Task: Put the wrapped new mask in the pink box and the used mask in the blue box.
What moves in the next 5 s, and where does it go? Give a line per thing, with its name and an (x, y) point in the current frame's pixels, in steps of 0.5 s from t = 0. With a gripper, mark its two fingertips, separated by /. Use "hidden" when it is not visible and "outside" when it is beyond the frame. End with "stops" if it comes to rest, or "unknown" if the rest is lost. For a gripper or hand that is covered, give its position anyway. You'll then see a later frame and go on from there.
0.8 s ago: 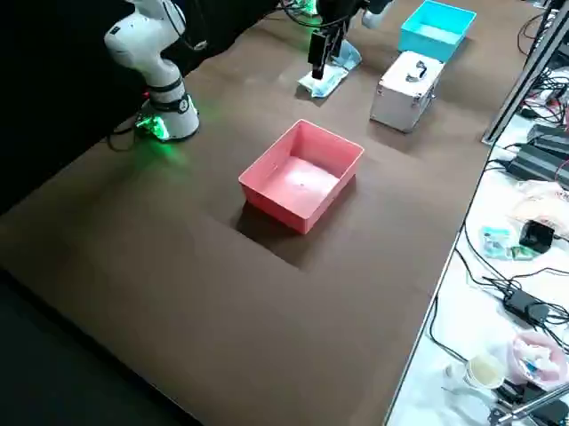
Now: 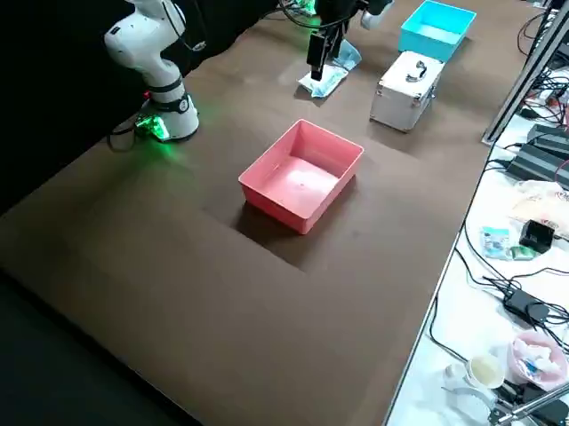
used blue mask: (344, 53) (344, 53) (344, 53) (344, 53) (345, 53) (353, 49) (362, 46) (379, 37) (416, 16) (440, 5) (439, 15)
left gripper: (316, 79)/(333, 57) (320, 84)/(335, 61) (324, 88)/(337, 65) (326, 92)/(337, 68) (323, 93)/(334, 71) (319, 94)/(330, 73) (314, 96)/(326, 74) (312, 96)/(323, 77) (313, 93)/(319, 82) stops
right gripper: outside outside outside (351, 52)/(360, 40) (352, 51)/(357, 45) (358, 44)/(363, 39) (364, 37)/(368, 33) (368, 32)/(372, 28) outside outside outside

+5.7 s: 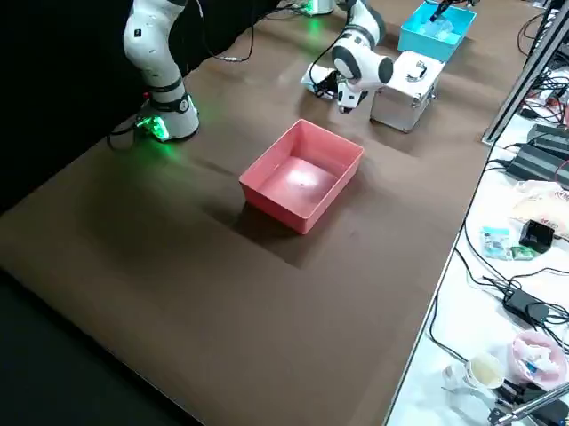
wrapped new mask: (324, 81) (322, 102) (320, 123) (315, 146) (303, 172) (303, 176) (303, 180) stops
left gripper: (317, 89)/(321, 84) (316, 110)/(320, 106) (315, 132)/(318, 128) (310, 156)/(314, 151) (300, 183)/(303, 178) (306, 183)/(316, 168) (312, 184)/(328, 158) (314, 137)/(330, 111) (312, 93)/(329, 67) (309, 63)/(326, 39) (304, 59)/(322, 36)

